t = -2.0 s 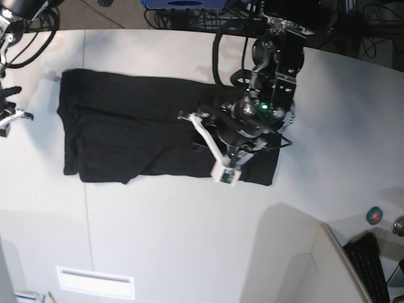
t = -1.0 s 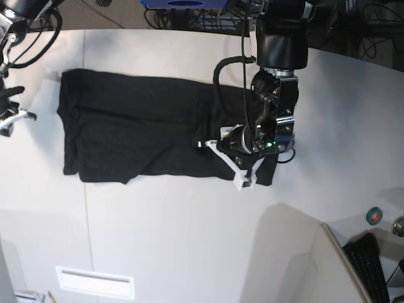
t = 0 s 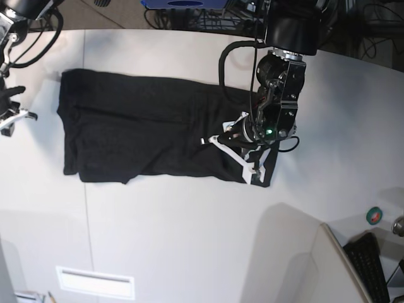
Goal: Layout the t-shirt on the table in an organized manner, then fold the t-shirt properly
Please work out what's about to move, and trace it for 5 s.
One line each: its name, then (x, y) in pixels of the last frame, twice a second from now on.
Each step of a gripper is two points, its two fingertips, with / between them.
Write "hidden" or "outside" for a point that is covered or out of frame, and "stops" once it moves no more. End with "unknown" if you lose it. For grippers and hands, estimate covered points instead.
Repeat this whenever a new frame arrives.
black t-shirt with colorful print: (167, 128) (166, 129) (165, 130) (164, 131) (165, 131) (166, 131) (167, 131) (168, 132) (161, 131) (151, 130) (156, 129)
robot's left gripper: (225, 148)/(225, 148) (199, 164)/(199, 164) (203, 173)/(203, 173) (248, 122)/(248, 122) (293, 125)/(293, 125) (330, 135)/(330, 135) (287, 149)/(287, 149) (279, 148)/(279, 148) (277, 143)/(277, 143) (232, 146)/(232, 146) (211, 142)/(211, 142)
robot's right gripper: (7, 138)/(7, 138) (7, 137)/(7, 137) (7, 143)/(7, 143) (42, 147)/(26, 138) (45, 136)/(33, 123) (78, 129)/(63, 119) (95, 130)/(79, 122) (102, 133)/(85, 127) (70, 135)/(68, 134) (68, 148)/(66, 148) (123, 158)/(120, 158)

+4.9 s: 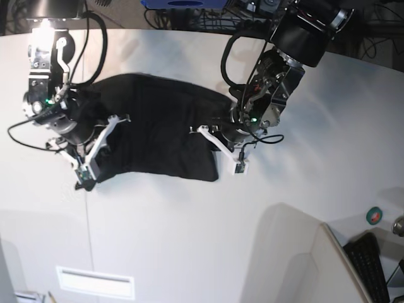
black t-shirt with colorful print: (151, 128) (172, 133) (174, 131) (175, 131) (175, 131) (175, 131) (175, 131) (175, 131) (177, 131) (186, 127) (193, 124)
robot's left gripper: (212, 143)/(212, 143) (215, 141)/(215, 141) (215, 141)/(215, 141) (224, 138)/(224, 138) (252, 127)/(252, 127) (343, 114)/(343, 114) (380, 86)/(380, 87) stops
robot's right gripper: (108, 157)/(106, 158) (172, 151)/(170, 152) (201, 152)/(199, 153) (207, 156)/(205, 156) (204, 153)/(201, 153) (252, 148)/(231, 156) (153, 163)/(153, 163) (186, 167)/(186, 167) (179, 170)/(178, 170) (189, 132)/(189, 132) (223, 115)/(223, 115)

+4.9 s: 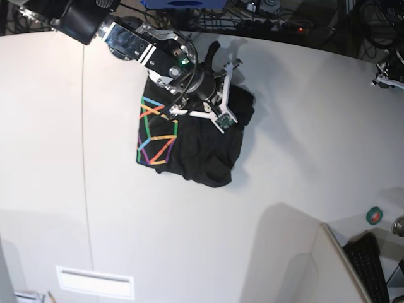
black t-shirt with colorful print: (193, 124) (193, 124) (193, 124) (194, 123) (194, 123) (194, 124) (194, 124) (194, 123) (205, 121) (184, 119) (175, 111)
robot's left gripper: (379, 88)/(379, 88) (379, 87)/(379, 87) (379, 87)/(379, 87) (380, 86)/(380, 86) (380, 86)/(380, 86) (351, 109)/(351, 109) (273, 149)/(238, 145) (234, 146)/(207, 149) (232, 145)/(228, 143) (180, 149)/(179, 145) (166, 141)/(165, 136)
robot's right gripper: (223, 112)/(223, 112) (196, 129)/(195, 129) (248, 141)/(248, 141) (204, 174)/(204, 174) (213, 179)/(213, 179) (208, 193)/(207, 193) (114, 169)/(114, 169) (110, 149)/(109, 149) (67, 147)/(67, 147) (29, 128)/(29, 128) (31, 123)/(31, 123)

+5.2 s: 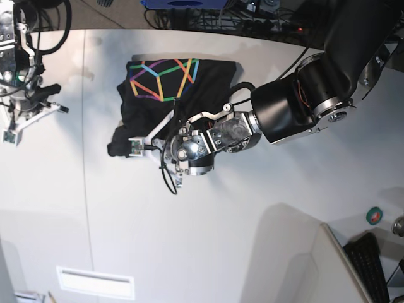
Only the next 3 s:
robot's left gripper: (166, 141)/(166, 136) (157, 166)/(157, 131) (198, 178)/(198, 177) (280, 70)/(280, 70) outside outside outside
robot's right gripper: (32, 123)/(31, 123) (32, 123)/(32, 123) (33, 121)/(33, 121) (45, 44)/(45, 44) outside outside outside

